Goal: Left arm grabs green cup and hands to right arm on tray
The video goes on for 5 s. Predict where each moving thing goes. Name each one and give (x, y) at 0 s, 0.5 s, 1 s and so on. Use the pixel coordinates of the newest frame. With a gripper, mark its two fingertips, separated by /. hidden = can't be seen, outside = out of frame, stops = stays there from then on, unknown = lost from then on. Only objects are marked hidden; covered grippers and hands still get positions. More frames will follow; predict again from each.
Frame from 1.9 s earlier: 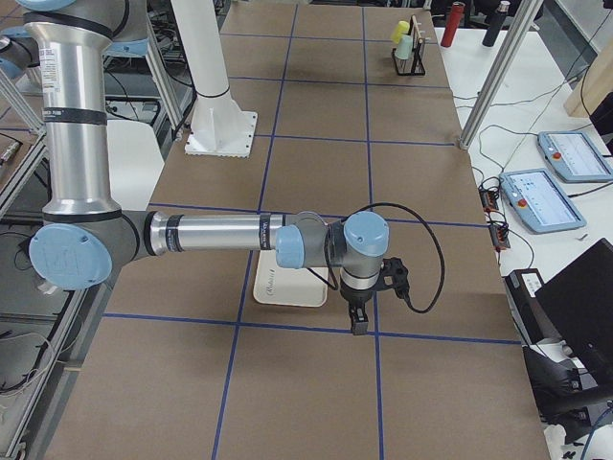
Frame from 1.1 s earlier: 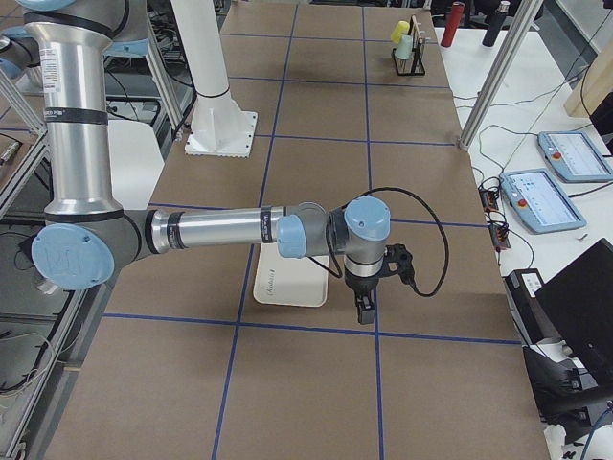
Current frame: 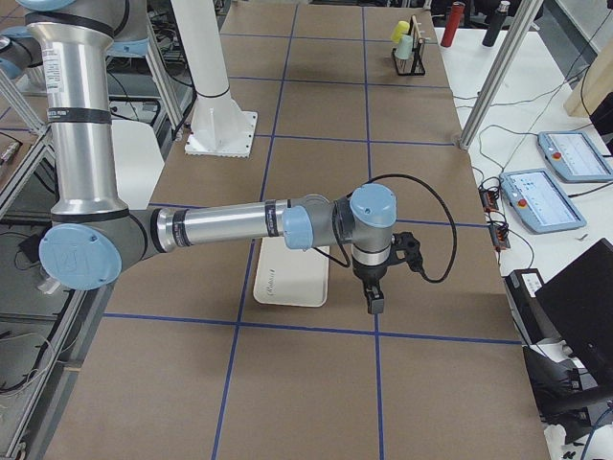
pale green cup: (404, 47) (404, 47) (404, 47) (404, 47) (404, 47) (404, 47) (404, 47) (404, 47) (406, 45) (408, 42) (412, 33)
robot's left gripper: outside outside/(375, 4) (390, 14)/(388, 21) (399, 29)/(399, 37) (402, 37)/(401, 47) (404, 38)/(403, 48) (404, 39)/(404, 50) (404, 41)/(403, 50) (405, 42)/(404, 49) (408, 36)/(408, 43) (411, 30)/(411, 36)
robot's right gripper: (363, 279)/(372, 310) (369, 267)/(382, 296) (367, 256)/(381, 285) stops

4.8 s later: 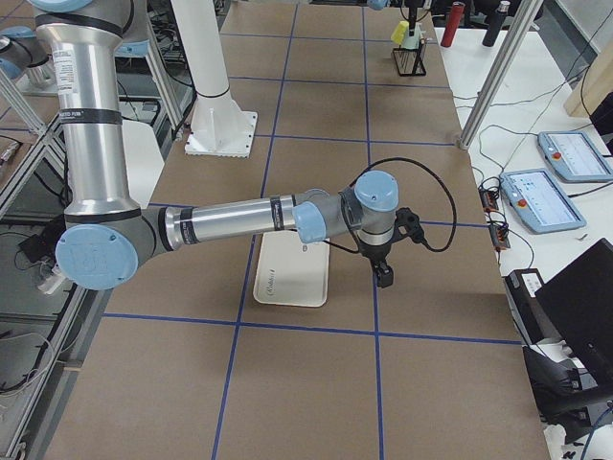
pale green cup: (411, 36) (413, 29) (410, 28) (404, 31) (394, 37) (383, 44) (366, 51) (354, 54) (342, 56) (337, 52) (323, 49)
robot's left gripper: (410, 32)/(410, 39) (412, 24)/(412, 30) (405, 21)/(405, 25) (402, 22)/(404, 25) (396, 33)/(400, 33) (381, 42)/(386, 39) (361, 51)/(367, 48) (342, 58)/(348, 54) (338, 54)/(348, 50) (333, 49)/(344, 44) (319, 46)/(330, 41)
robot's right gripper: (366, 256)/(381, 284) (367, 255)/(381, 283) (366, 252)/(380, 280) (372, 216)/(381, 246) (384, 167)/(387, 196) (384, 127)/(383, 155) (371, 100)/(369, 128) (345, 73)/(343, 100) (325, 60)/(323, 83) (322, 51)/(320, 72) (324, 45)/(322, 66)

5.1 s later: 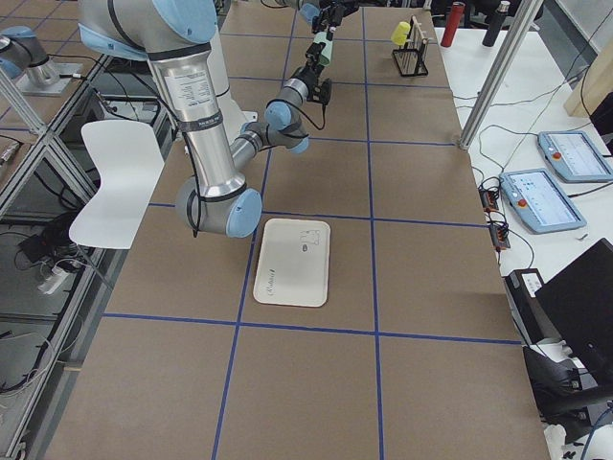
pale green cup: (322, 49) (320, 49) (318, 49) (316, 49) (316, 49) (316, 50) hidden hidden hidden hidden (381, 191)
robot's left gripper: (318, 46)/(329, 41) (313, 47)/(324, 42) (311, 46)/(322, 42) (311, 46)/(321, 42) (312, 47)/(321, 42) (310, 46)/(324, 39) (312, 45)/(325, 37) (320, 44)/(330, 34) (344, 31)/(350, 20) (360, 14)/(361, 7) outside
robot's right gripper: (324, 44)/(322, 65) (324, 42)/(323, 61) (324, 45)/(323, 55) (322, 46)/(322, 51) (317, 44)/(317, 47) (317, 44)/(317, 45) (319, 54)/(319, 55) (339, 82)/(338, 83) (366, 110)/(366, 111) (381, 139)/(381, 140) (381, 177)/(381, 178)

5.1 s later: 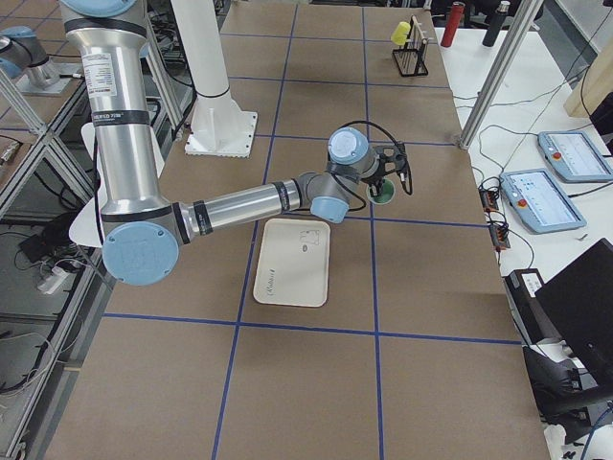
pale green cup: (381, 191) (375, 197) (362, 202) (336, 207) (314, 216) (309, 226) (309, 234) (308, 241) stops
robot's right gripper: (381, 180)/(381, 181) (379, 192)/(379, 194) (364, 193)/(365, 194) (332, 195)/(332, 196) (313, 207)/(313, 208) (308, 215)/(308, 216) (308, 224)/(308, 224) (307, 230)/(307, 231) (310, 234)/(310, 235) (311, 218)/(314, 233) (320, 200)/(326, 219)

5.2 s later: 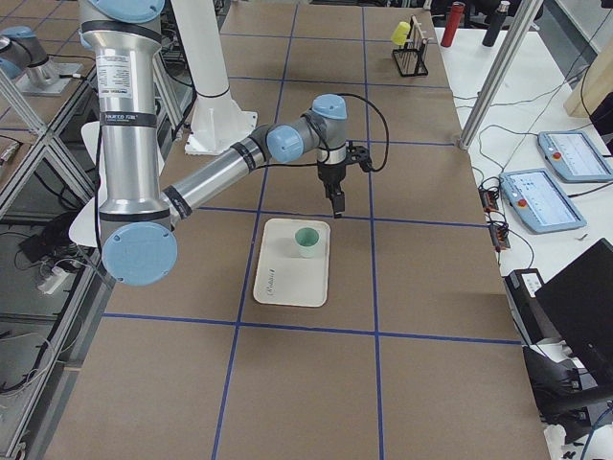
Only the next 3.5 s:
robot's left gripper: outside outside/(334, 0) outside outside stops
robot's right gripper: (329, 199)/(337, 218) (351, 224)/(362, 249) (346, 280)/(357, 311) (327, 298)/(335, 332) (322, 301)/(328, 334) (322, 300)/(328, 334) (324, 295)/(331, 328) (324, 294)/(331, 328)

